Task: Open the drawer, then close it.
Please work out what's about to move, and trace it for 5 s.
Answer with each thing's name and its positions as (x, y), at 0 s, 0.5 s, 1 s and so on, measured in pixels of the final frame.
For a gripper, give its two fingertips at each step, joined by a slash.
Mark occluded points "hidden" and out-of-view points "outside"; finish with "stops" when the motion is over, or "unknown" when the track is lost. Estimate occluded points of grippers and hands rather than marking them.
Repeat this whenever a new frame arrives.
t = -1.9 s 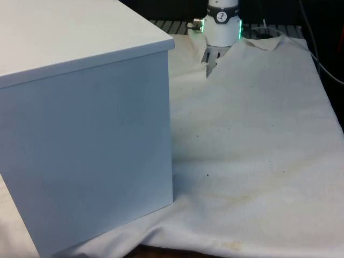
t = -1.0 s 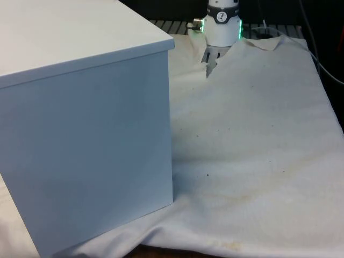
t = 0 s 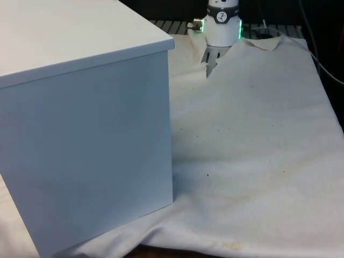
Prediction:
black robot gripper: outside (221, 6)/(176, 1) (219, 10)/(174, 5) (214, 14)/(170, 7) (205, 19)/(163, 10) (197, 24)/(157, 12) (192, 34)/(152, 20) (184, 41)/(146, 24) (176, 46)/(139, 29) (173, 53)/(137, 35) (165, 48)/(141, 36)

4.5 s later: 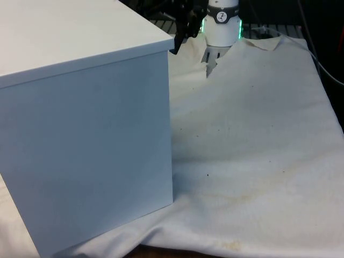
white drawer: hidden hidden hidden (121, 49) (141, 45) (155, 44) (170, 41) (180, 39) (179, 52) (178, 55) (178, 55)
black robot gripper: (173, 53)/(137, 35) (165, 48)/(141, 36) (158, 44)/(145, 37) (162, 40)/(156, 36) (180, 38)/(175, 35) (196, 37)/(191, 34) (210, 34)/(204, 31) (220, 33)/(214, 30) (227, 38)/(214, 29) (239, 41)/(214, 23) (254, 55)/(229, 38)

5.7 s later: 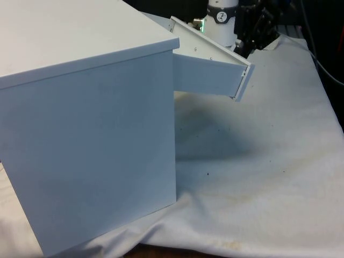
white drawer: (178, 55) (178, 55) (175, 51) (171, 47) (164, 45) (149, 45) (132, 48) (115, 50) (104, 52) hidden hidden
black robot gripper: (236, 63)/(230, 57) (219, 58)/(213, 52) (210, 49)/(206, 44) (202, 41)/(198, 37) (192, 35)/(187, 31) (177, 33)/(173, 29) (161, 34)/(156, 30) (144, 35)/(140, 31) (135, 34)/(131, 30) (138, 32)/(134, 27) (149, 26)/(145, 22)

